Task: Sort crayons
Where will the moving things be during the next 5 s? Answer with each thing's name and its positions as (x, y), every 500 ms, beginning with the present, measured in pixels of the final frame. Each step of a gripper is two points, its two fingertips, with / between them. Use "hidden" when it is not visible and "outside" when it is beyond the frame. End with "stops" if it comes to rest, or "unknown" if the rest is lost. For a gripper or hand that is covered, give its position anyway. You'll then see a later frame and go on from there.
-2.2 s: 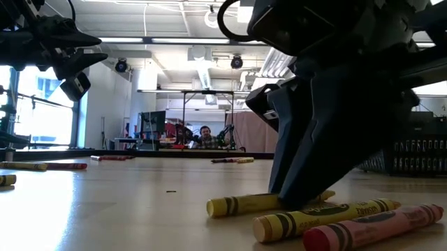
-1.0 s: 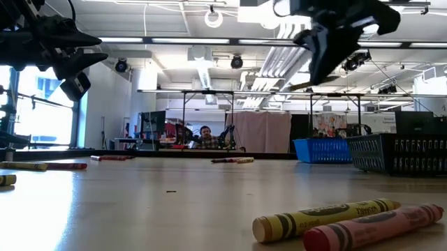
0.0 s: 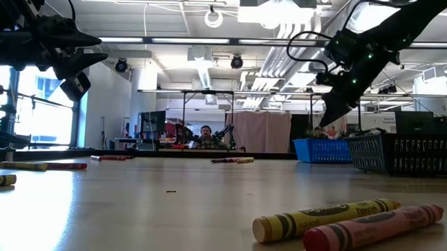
yellow crayon: (325, 218) (325, 218) (325, 218) (325, 218) (325, 218) (309, 214) (281, 201) (253, 174) (256, 124) (296, 98) (312, 119)
robot's right gripper: (321, 127)/(322, 126) (294, 107)/(295, 110) (297, 57)/(293, 65) (329, 161)/(311, 167) (342, 183)/(314, 183) (345, 204)/(323, 198) (320, 206)/(310, 203) (274, 194)/(273, 194) (274, 116)/(273, 116) (312, 105)/(312, 105) (319, 126)/(319, 126)

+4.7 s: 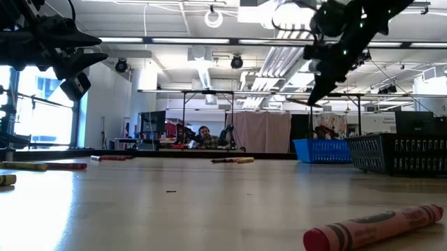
yellow crayon: (305, 103) (318, 133) hidden hidden hidden hidden hidden hidden hidden hidden hidden
red crayon: (373, 227) (373, 227) (373, 227) (373, 227) (373, 227) (377, 229) (385, 232) (394, 236) (375, 229) (336, 131) (359, 111)
robot's right gripper: (308, 106)/(308, 106) (323, 136)/(323, 135) (316, 133)/(318, 133) (282, 92)/(281, 97) (319, 129)/(305, 136) (334, 153)/(309, 157) (401, 203)/(348, 203) (438, 248)/(379, 233) (402, 243)/(394, 241) (348, 117)/(345, 117) (366, 116)/(365, 116)

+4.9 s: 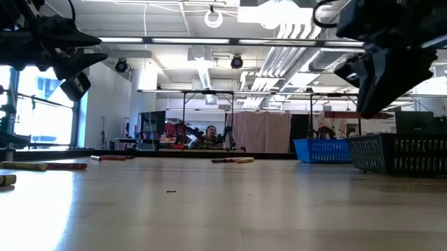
red crayon: (358, 115) (361, 102) (395, 114) (412, 130) hidden hidden hidden hidden hidden hidden hidden
robot's right gripper: (363, 116)/(362, 117) (367, 104)/(366, 104) (402, 113)/(401, 114) (427, 132)/(426, 133) (382, 99)/(378, 104) (294, 88)/(290, 89) (253, 121)/(247, 117) (257, 148)/(251, 146) (243, 142)/(238, 141) (242, 150)/(237, 149) (248, 157)/(244, 156)

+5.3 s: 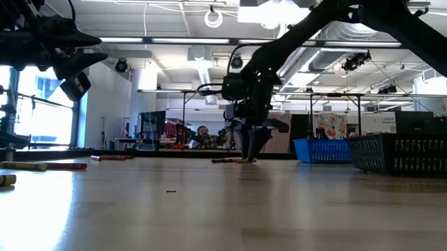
yellow crayon: (247, 161) (257, 147) (268, 132) (283, 122) (315, 131) hidden hidden hidden hidden hidden hidden
robot's right gripper: (249, 162)/(244, 161) (253, 163)/(251, 163) (256, 153)/(255, 153) (286, 114)/(286, 114) (315, 133)/(315, 133) (320, 139)/(320, 139) (322, 140)/(322, 141) (306, 139)/(307, 138) (292, 131)/(292, 129) (236, 101)/(237, 103) (242, 138)/(242, 137)

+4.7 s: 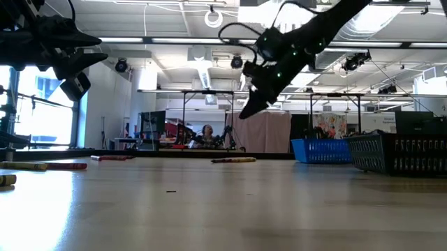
yellow crayon: (240, 160) (240, 160) (240, 160) (240, 160) (242, 160) (251, 161) (264, 143) (291, 123) (320, 126) (339, 138) hidden
robot's right gripper: (239, 118)/(240, 119) (248, 146)/(248, 146) (252, 152)/(251, 152) (250, 158)/(248, 157) (252, 163)/(250, 163) (267, 166)/(266, 166) (282, 153)/(281, 153) (298, 112)/(298, 112) (335, 133)/(335, 133) (342, 137)/(342, 137) (344, 132)/(341, 131)

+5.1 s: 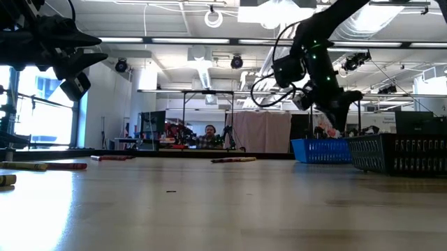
robot's left gripper: (106, 56)/(101, 44) (106, 56)/(101, 44) (106, 56)/(101, 44) (106, 56)/(101, 44) (106, 56)/(101, 44) (106, 56)/(101, 44) (106, 56)/(101, 44) (114, 59)/(111, 49) (118, 62)/(116, 52) (128, 48)/(126, 38) (174, 70)/(175, 64)
robot's right gripper: (343, 130)/(340, 129) (257, 102)/(256, 101) (219, 130)/(216, 128) (225, 151)/(222, 149) (229, 150)/(227, 149) (240, 139)/(239, 139) (258, 100)/(257, 100) (272, 46)/(271, 48) (303, 12)/(302, 14) (322, 44)/(322, 46) (295, 54)/(295, 56)

